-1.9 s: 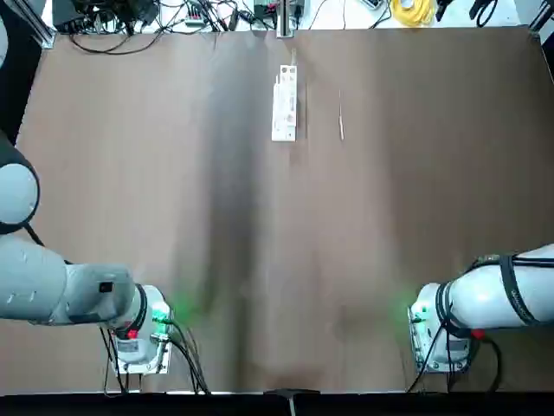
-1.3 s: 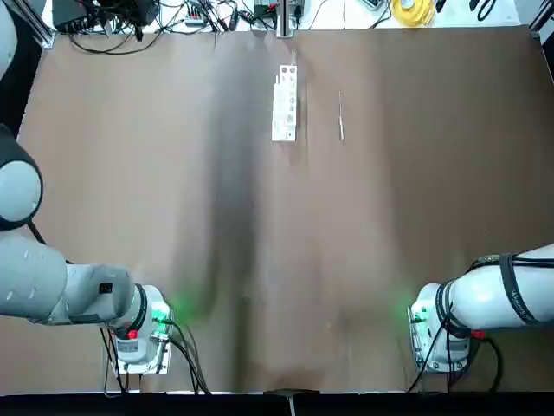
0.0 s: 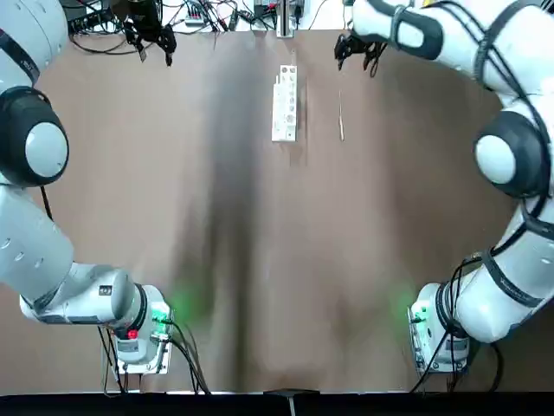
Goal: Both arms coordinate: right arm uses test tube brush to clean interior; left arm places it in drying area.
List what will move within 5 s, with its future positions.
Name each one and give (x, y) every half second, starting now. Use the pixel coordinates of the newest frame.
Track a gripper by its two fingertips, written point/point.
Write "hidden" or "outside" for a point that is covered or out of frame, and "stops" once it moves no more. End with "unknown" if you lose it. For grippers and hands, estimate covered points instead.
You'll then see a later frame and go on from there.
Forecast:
thin test tube brush: (341, 117) (341, 117) (341, 117) (341, 117) (341, 117) (341, 117) (345, 117) (352, 113) (350, 102) (339, 84) (322, 63)
left gripper: (143, 62)/(169, 66) (147, 60)/(173, 64) (149, 61)/(175, 65) (151, 61)/(176, 66) (151, 62)/(177, 66) (153, 62)/(178, 67) (153, 62)/(179, 66) (154, 60)/(179, 65) (156, 59)/(181, 64) (154, 53)/(179, 57) (148, 44)/(175, 47)
right gripper: (339, 70)/(364, 70) (332, 86)/(355, 85) (332, 104)/(351, 101) (332, 106)/(348, 104) (334, 106)/(346, 105) (338, 105)/(341, 105) (339, 104)/(342, 104) (340, 101)/(343, 101) (335, 91)/(338, 92) (325, 72)/(327, 74) (312, 46)/(313, 49)

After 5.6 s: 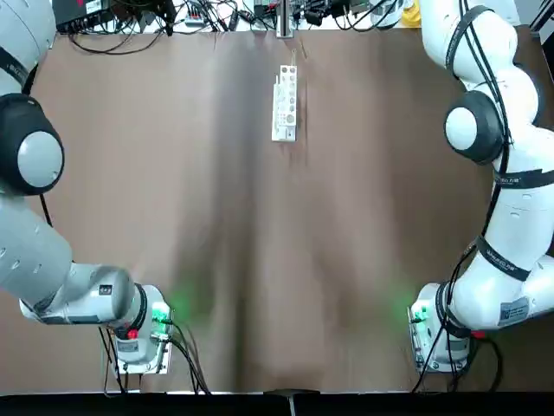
right gripper: (295, 16)/(296, 19) (292, 7)/(293, 10) (292, 4)/(292, 7) (291, 6)/(292, 9) (293, 8)/(293, 11) stops

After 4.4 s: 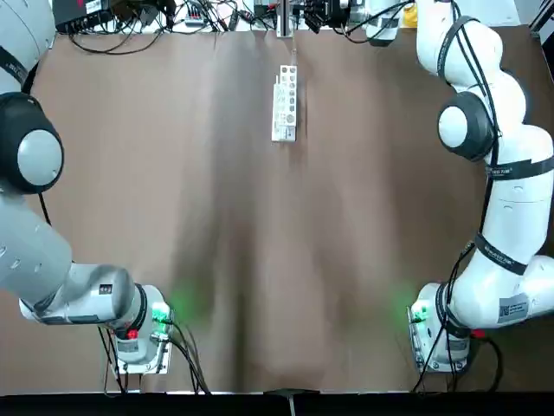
thin test tube brush: (293, 40) (293, 42) (293, 46) (293, 50) (293, 54) (293, 57) (293, 61) (294, 62) (294, 63) (295, 57) (294, 52)
right gripper: (293, 9)/(293, 12) (293, 11)/(293, 14) (292, 16)/(292, 19) (292, 20)/(292, 23) (293, 25)/(293, 29) (293, 29)/(293, 32) (293, 32)/(293, 36) (294, 33)/(294, 37) (294, 35)/(294, 38) (296, 29)/(296, 32) (295, 23)/(295, 26)

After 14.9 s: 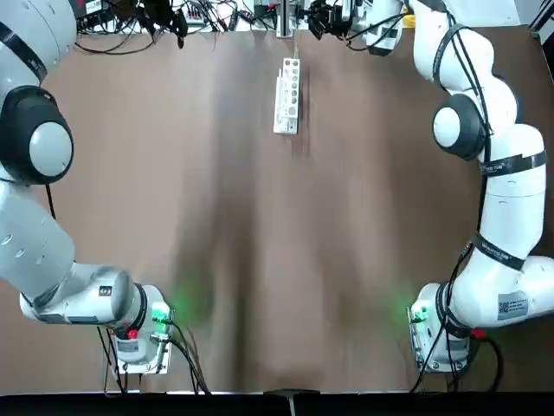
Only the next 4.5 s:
thin test tube brush: (296, 42) (295, 44) (306, 39) (317, 34) (329, 33) (346, 57) (354, 78) (353, 84) (350, 96) (348, 106)
left gripper: (156, 42)/(181, 49) (155, 42)/(181, 49) (173, 38)/(194, 45) (193, 34)/(209, 42) (216, 32)/(227, 41) (252, 42)/(263, 54) (275, 40)/(281, 61) (286, 35)/(290, 54) (294, 37)/(300, 57) (297, 41)/(304, 60)
right gripper: (297, 12)/(297, 16) (296, 14)/(296, 17) (306, 10)/(306, 13) (316, 5)/(316, 9) (327, 5)/(328, 9) (341, 31)/(342, 35) (346, 53)/(348, 57) (347, 61)/(350, 64) (347, 75)/(349, 77) (346, 88)/(348, 89)

